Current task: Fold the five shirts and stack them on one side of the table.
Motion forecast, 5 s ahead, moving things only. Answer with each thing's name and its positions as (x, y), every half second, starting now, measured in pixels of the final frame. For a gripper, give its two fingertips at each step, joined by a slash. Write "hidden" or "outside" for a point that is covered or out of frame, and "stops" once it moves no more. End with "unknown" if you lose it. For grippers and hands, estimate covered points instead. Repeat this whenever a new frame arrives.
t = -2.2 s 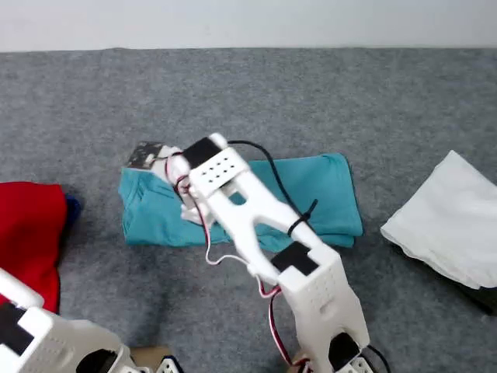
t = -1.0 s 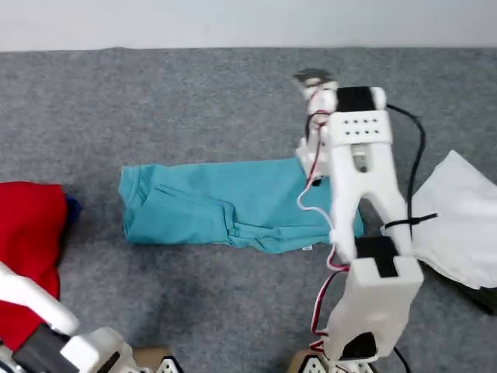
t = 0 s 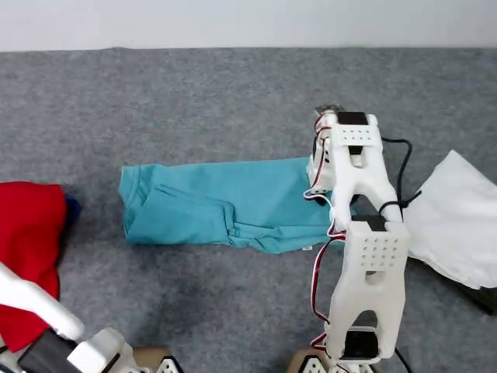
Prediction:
teal shirt: (241, 203) (240, 204) (226, 202) (194, 198) (177, 197) (175, 196) (179, 199) (181, 203) (180, 204) (179, 204) (178, 207)
left gripper: outside outside outside (10, 264)/(22, 264) (29, 274)/(41, 274) stops
right gripper: (330, 214)/(334, 170) (324, 196)/(328, 187) (277, 177)/(283, 168) (182, 172)/(188, 164) (148, 179)/(155, 171) (143, 175)/(152, 165) (150, 184)/(165, 168) (179, 214)/(188, 201) (134, 217)/(142, 206) (175, 200)/(183, 190) (135, 239)/(143, 229)

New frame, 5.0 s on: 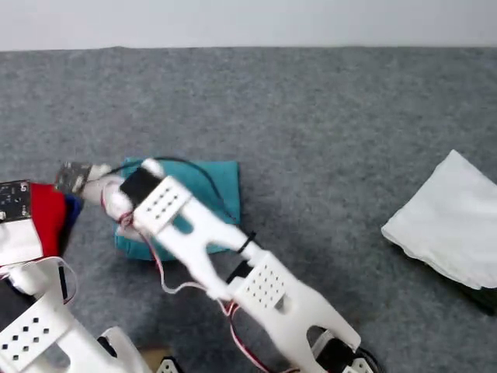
right gripper: (135, 239)/(143, 229) (144, 221)/(152, 212) (153, 204)/(161, 195) (159, 194)/(167, 185) (151, 210)/(159, 201) (143, 226)/(150, 217) (135, 240)/(143, 231) (131, 245)/(138, 237) (130, 233)/(137, 224) (139, 210)/(147, 202) (181, 193)/(186, 175)

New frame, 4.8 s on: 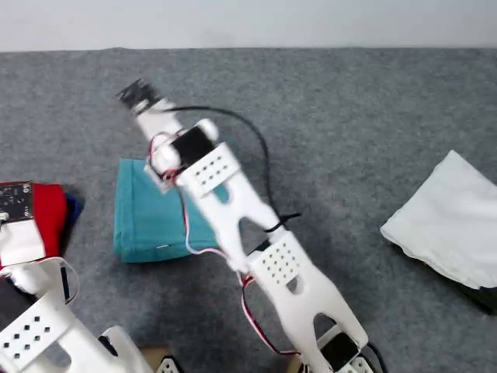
teal shirt: (175, 209) (175, 209) (175, 209) (177, 209) (213, 201) (264, 193) (301, 191) stops
right gripper: (169, 183)/(177, 175) (200, 208)/(200, 176) (208, 227)/(207, 176) (209, 217)/(208, 193) (252, 193)/(250, 181) (305, 179)/(302, 164) (328, 179)/(325, 161) (284, 185)/(279, 169) (240, 191)/(234, 178) (282, 187)/(279, 173) (295, 243)/(289, 229)

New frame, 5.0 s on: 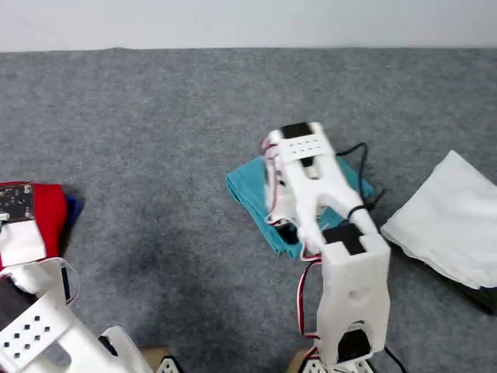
teal shirt: (300, 193) (300, 193) (300, 193) (300, 193) (300, 193) (299, 192) (314, 192) (353, 193) (408, 175) (453, 180) (463, 205)
left gripper: (30, 274)/(43, 274) (30, 274)/(43, 274) (32, 274)/(44, 274) (42, 269)/(54, 269) stops
right gripper: (295, 243)/(289, 229) (282, 225)/(278, 207) (283, 219)/(295, 185) (325, 226)/(287, 181) (339, 220)/(302, 176) (327, 205)/(307, 183) (335, 195)/(325, 186) (373, 191)/(364, 183) (426, 174)/(415, 169) (473, 180)/(462, 174) (489, 210)/(479, 198)

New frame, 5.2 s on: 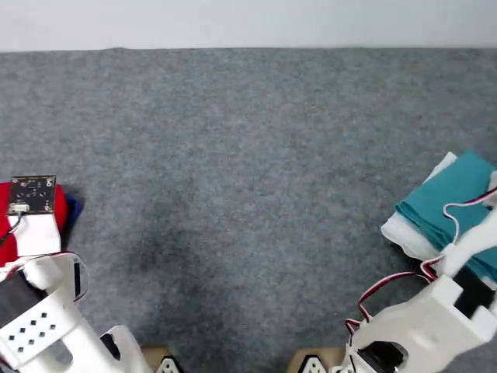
teal shirt: (467, 215) (467, 215) (467, 215) (463, 216) (456, 217) (455, 218) (457, 219) stops
left gripper: (42, 269)/(54, 269) (42, 269)/(54, 269) (42, 269)/(54, 269) (46, 267)/(59, 268) (53, 265)/(65, 265) (54, 264)/(67, 265) (54, 264)/(67, 265) (54, 264)/(67, 265) (54, 264)/(67, 265) (50, 260)/(62, 260) (30, 271)/(51, 273)
right gripper: (495, 222)/(486, 207) (450, 207)/(458, 190) (406, 213)/(413, 197) (399, 217)/(406, 202) (404, 218)/(411, 205) (462, 227)/(469, 216) outside outside outside (490, 226)/(495, 232) (475, 236)/(484, 244)

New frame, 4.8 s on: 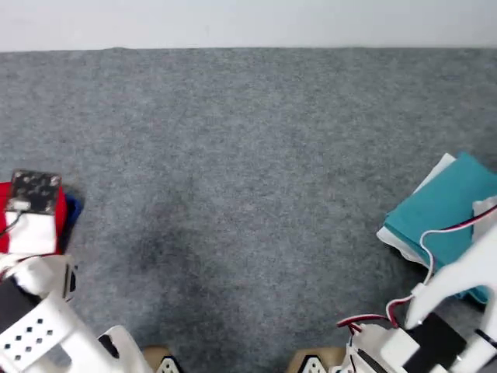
red shirt: (26, 258) (26, 258) (26, 258) (26, 257) (25, 251) (32, 240) (65, 237) (109, 240) (154, 243) (170, 243) (169, 242)
blue shirt: (35, 242) (35, 242) (35, 242) (35, 242) (33, 239) hidden hidden hidden (47, 256) stops
left gripper: (37, 263)/(51, 265) (19, 281)/(50, 286) (11, 284)/(57, 296) (10, 284)/(45, 293) (22, 277)/(40, 282) (43, 247)/(53, 250) (67, 230)/(77, 233) (93, 229)/(104, 233) (119, 229)/(131, 234) (96, 224)/(121, 232) (35, 241)/(66, 242)
right gripper: (480, 230)/(488, 238) (468, 244)/(477, 253) (456, 260)/(464, 268) (456, 260)/(464, 268) (456, 260)/(464, 268) (455, 261)/(465, 268) (448, 265)/(459, 269) (436, 269)/(447, 271) (423, 273)/(436, 273) (405, 272)/(417, 270) (342, 264)/(353, 259)

